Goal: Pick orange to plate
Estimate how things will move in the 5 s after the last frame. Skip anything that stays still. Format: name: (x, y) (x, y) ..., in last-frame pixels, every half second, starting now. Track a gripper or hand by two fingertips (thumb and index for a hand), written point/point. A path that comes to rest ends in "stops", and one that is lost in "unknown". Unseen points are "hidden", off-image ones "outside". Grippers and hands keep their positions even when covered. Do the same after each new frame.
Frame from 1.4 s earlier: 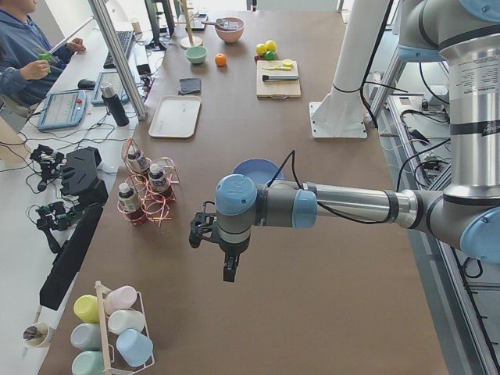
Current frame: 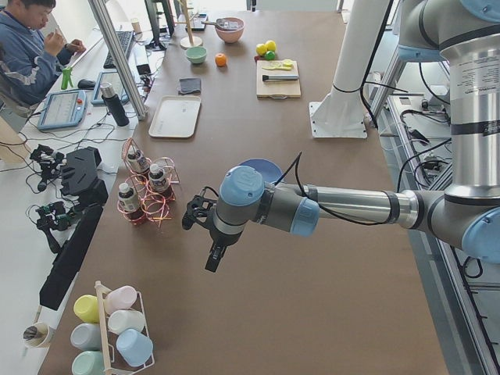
blue plate: (257, 177) (257, 177) (257, 177) (257, 177) (257, 177) (257, 177) (257, 178) (256, 179) (258, 177) (245, 149) (243, 128)
hand (person's right) on the left: (56, 34)/(61, 34) (55, 32)/(58, 31) (54, 30)/(56, 27) (53, 28)/(53, 24) (50, 27)/(50, 23) (48, 26)/(47, 21) (46, 20)/(44, 14) (44, 13)/(41, 8) (44, 12)/(40, 6) (49, 20)/(46, 14) (49, 20)/(46, 15)
robot's left gripper: (211, 266)/(223, 239) (206, 265)/(219, 238) (202, 256)/(214, 229) (219, 252)/(225, 226) (237, 229)/(239, 205) (247, 213)/(248, 193) (254, 206)/(255, 192) (257, 205)/(258, 196) (257, 199)/(257, 198) (247, 172)/(247, 171) (242, 142)/(242, 141)
robot's right gripper: (254, 11)/(253, 5) (254, 11)/(252, 6) (248, 9)/(246, 3) (246, 14)/(243, 9) (245, 28)/(244, 22) (245, 35)/(245, 28) stops

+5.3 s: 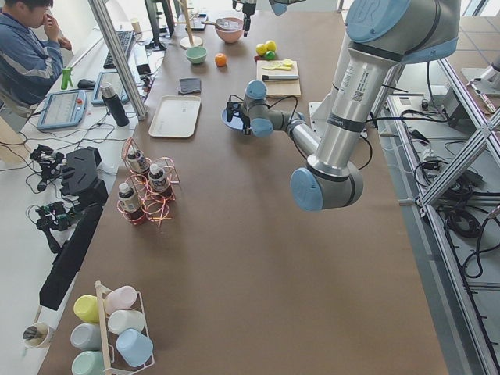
orange: (221, 59) (221, 59) (221, 59) (221, 59) (221, 59) (221, 59) (221, 59) (221, 60) (220, 63) (219, 69) (229, 89)
hand (person's right) on the left: (48, 20)/(46, 14) (49, 19)/(47, 13) (50, 19)/(49, 12) (53, 21)/(53, 15) (58, 24)/(60, 19) (63, 27)/(66, 23) (56, 27)/(54, 22) (47, 23)/(46, 19) (41, 21)/(42, 18) (39, 21)/(40, 18) (43, 27)/(44, 23)
hand (person's left) on the right: (66, 42)/(71, 48) (67, 47)/(72, 52) (68, 52)/(73, 56) stops
robot's left gripper: (244, 133)/(244, 132) (242, 133)/(242, 130) (229, 144)/(230, 128) (214, 187)/(218, 167) (202, 243)/(211, 218) (203, 259)/(211, 232) (202, 257)/(211, 231) (204, 259)/(213, 233) stops
robot's right gripper: (246, 37)/(245, 30) (245, 38)/(244, 31) (239, 42)/(238, 35) (232, 51)/(232, 43) (224, 56)/(225, 48) (220, 55)/(221, 47) (220, 58)/(221, 50) (220, 62)/(221, 54) (221, 65)/(222, 58) (218, 72)/(219, 66) (218, 93)/(222, 86)

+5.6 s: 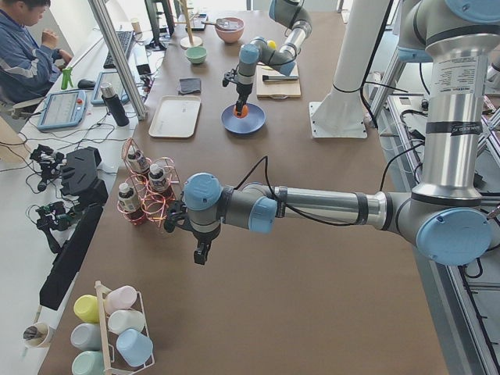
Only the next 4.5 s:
hand (person's right) on the left: (47, 33)/(49, 30) (59, 50)/(62, 49) (67, 62)/(72, 63) (67, 62)/(72, 63) (67, 62)/(72, 63) (67, 62)/(72, 63) (67, 62)/(72, 63) (67, 62)/(72, 63) (53, 40)/(57, 40) (35, 14)/(39, 12)
robot's left gripper: (204, 258)/(213, 232) (207, 261)/(215, 235) (213, 267)/(220, 240) (220, 279)/(226, 251) (219, 274)/(226, 246) (220, 274)/(227, 245) (223, 276)/(230, 247) (225, 278)/(232, 249) (227, 279)/(233, 249) (229, 280)/(235, 251)
robot's right gripper: (239, 116)/(243, 108) (243, 121)/(247, 112) (236, 114)/(241, 103) (222, 70)/(224, 60) (230, 25)/(228, 17) (249, 7)/outside (256, 6)/outside (256, 7)/outside (256, 10)/(256, 3) (256, 11)/(256, 4)

